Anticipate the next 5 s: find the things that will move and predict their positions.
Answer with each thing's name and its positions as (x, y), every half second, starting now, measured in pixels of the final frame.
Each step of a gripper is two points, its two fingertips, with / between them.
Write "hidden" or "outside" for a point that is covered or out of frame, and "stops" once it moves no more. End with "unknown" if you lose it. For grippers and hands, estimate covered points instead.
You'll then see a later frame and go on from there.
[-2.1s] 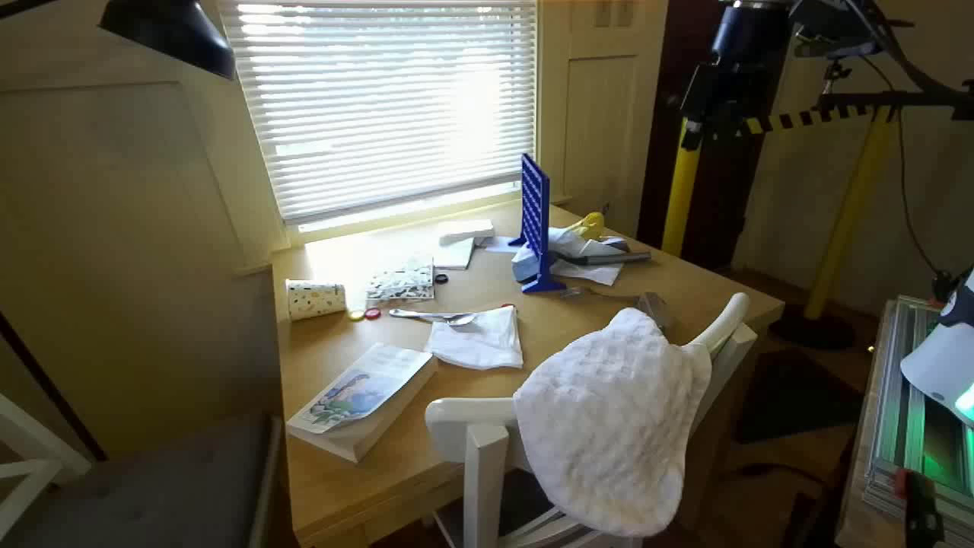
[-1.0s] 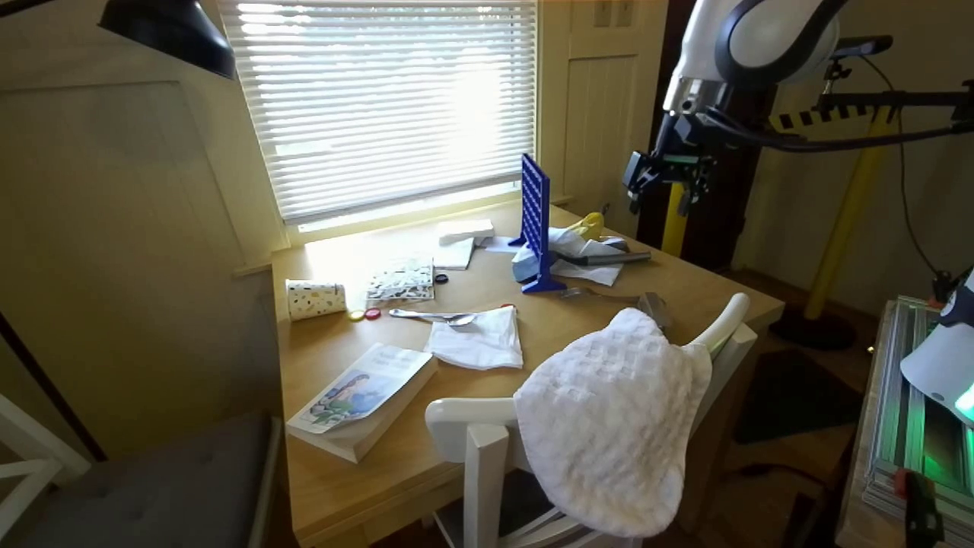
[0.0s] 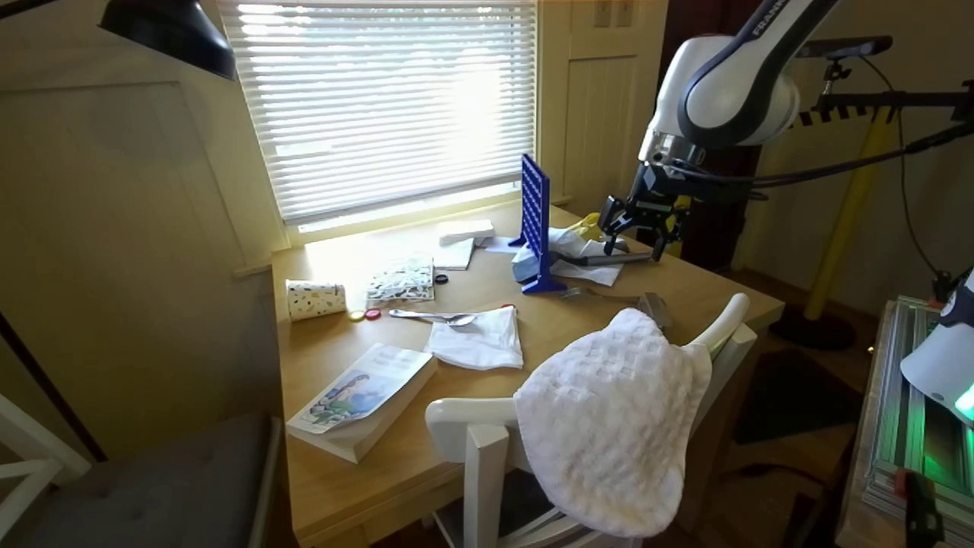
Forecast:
grey metal stapler: (654, 314) (654, 314) (654, 314) (650, 313) (644, 312) (631, 309) (614, 299) (599, 283) (583, 263) (550, 225) (503, 206)
gripper: (652, 258)/(608, 253) (659, 297)/(612, 291) (685, 307)/(635, 303) (668, 306)/(621, 306) (651, 316)/(628, 318) (645, 313)/(627, 317) (616, 284)/(601, 293) (600, 274)/(587, 283) (588, 268)/(576, 277) (553, 210)/(545, 220) (500, 192)/(496, 202)

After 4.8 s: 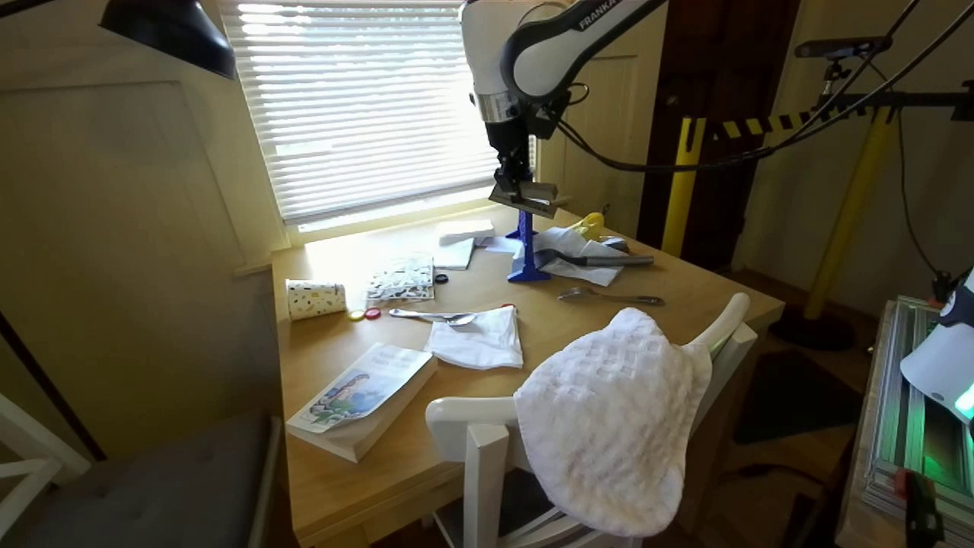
grey metal stapler: (524, 198) (471, 218) (464, 233) (463, 270) (470, 283) (479, 288) (487, 293) stops
gripper: (523, 191)/(518, 201) (465, 211)/(464, 221) (461, 224)/(461, 234) (456, 272)/(461, 281) (474, 283)/(480, 290) (486, 267)/(497, 280) (473, 247)/(476, 268) (465, 238)/(461, 262) (469, 236)/(460, 261) (461, 235)/(446, 258) (435, 228)/(415, 249)

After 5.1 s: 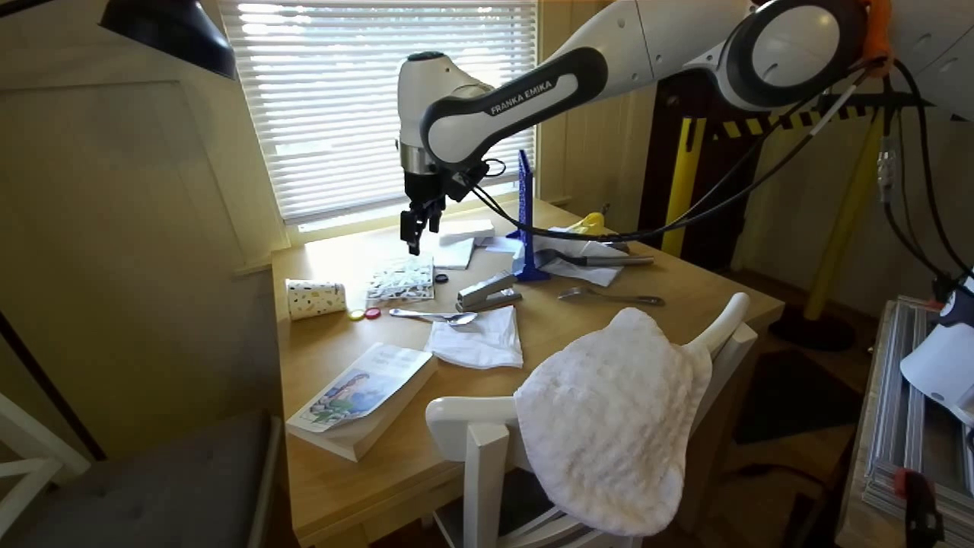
gripper: (435, 231)/(417, 252) (441, 235)/(432, 257) (459, 240)/(458, 260) (460, 242)/(459, 261) (454, 248)/(453, 269) (447, 260)/(447, 280) (445, 261)/(442, 277) (453, 268)/(449, 284) (449, 265)/(445, 283) stops

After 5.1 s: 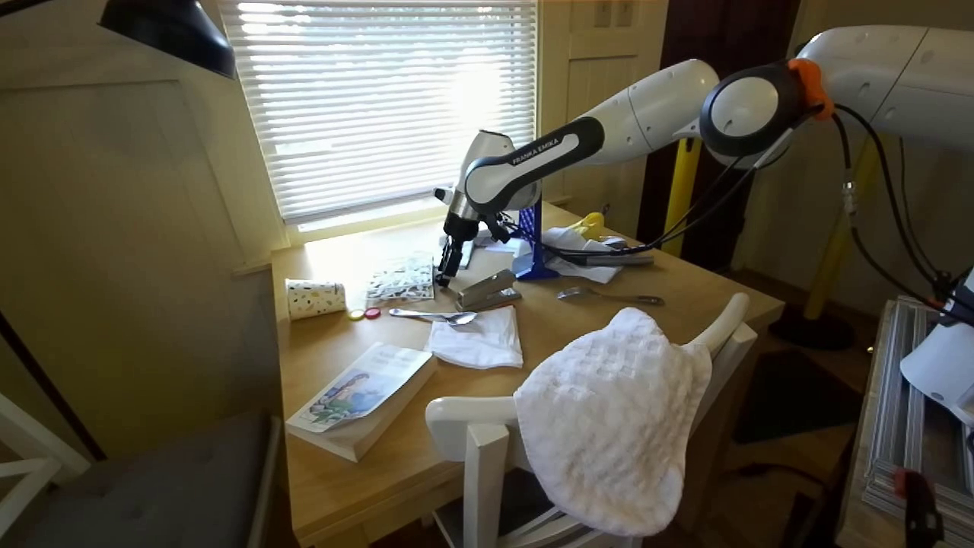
black game disc: (440, 279) (440, 279) (430, 270) (423, 239) (437, 204) (467, 170) hidden hidden hidden hidden hidden
gripper: (444, 272)/(445, 286) (441, 276)/(441, 282) (435, 269)/(433, 276) (421, 230)/(418, 239) (441, 194)/(436, 206) (483, 153)/(475, 167) (549, 124)/(539, 138) (591, 113)/(579, 125) (585, 122)/(573, 134) (577, 103)/(566, 112) (546, 116)/(535, 123)

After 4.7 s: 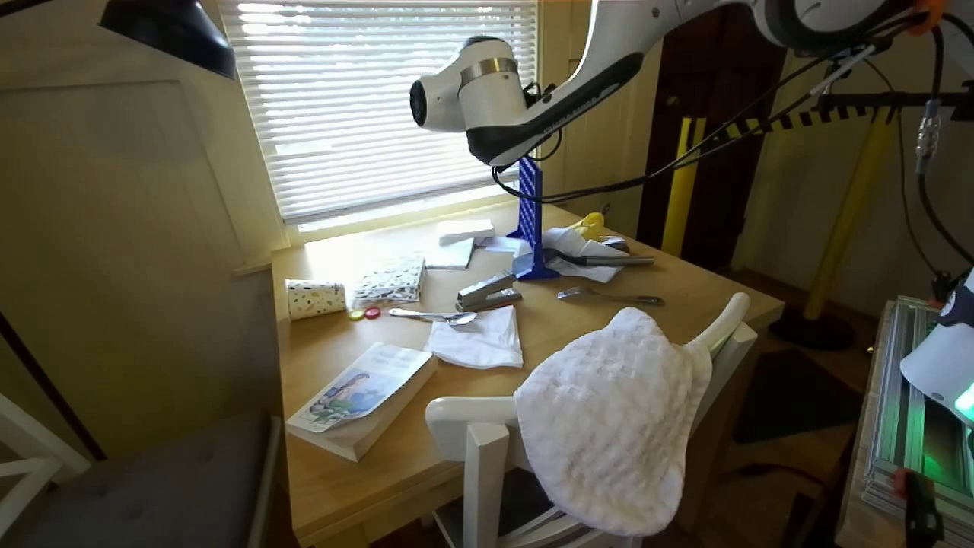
black game disc: hidden hidden hidden hidden (557, 122) (551, 136) (553, 138) (554, 138) (554, 140) (547, 147) (542, 150)
gripper: (567, 106)/(555, 114) (537, 123)/(526, 131) (555, 117)/(545, 125) (557, 117)/(547, 124) (568, 118)/(559, 125) (555, 129)/(545, 136) (546, 132)/(536, 139) (558, 132)/(549, 139) (572, 132)/(563, 138) (544, 141)/(534, 147) (544, 144)/(534, 149)

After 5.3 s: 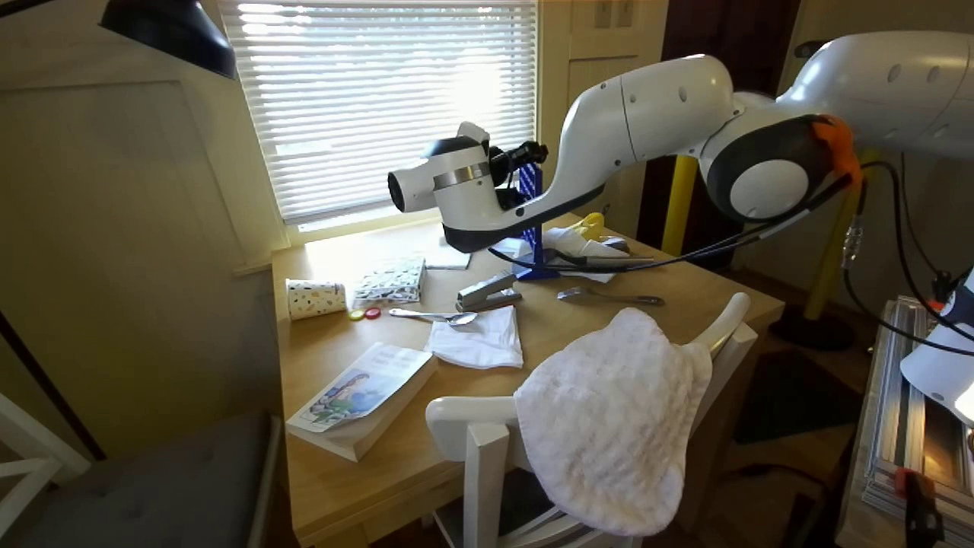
gripper: (545, 148)/(535, 153) (558, 140)/(549, 146) (558, 138)/(548, 143) (545, 141)/(535, 146) (536, 144)/(525, 149) (545, 143)/(535, 148) (551, 142)/(541, 147) (526, 150)/(515, 155) (521, 166)/(511, 171) (523, 176)/(512, 182) (537, 181)/(527, 187)

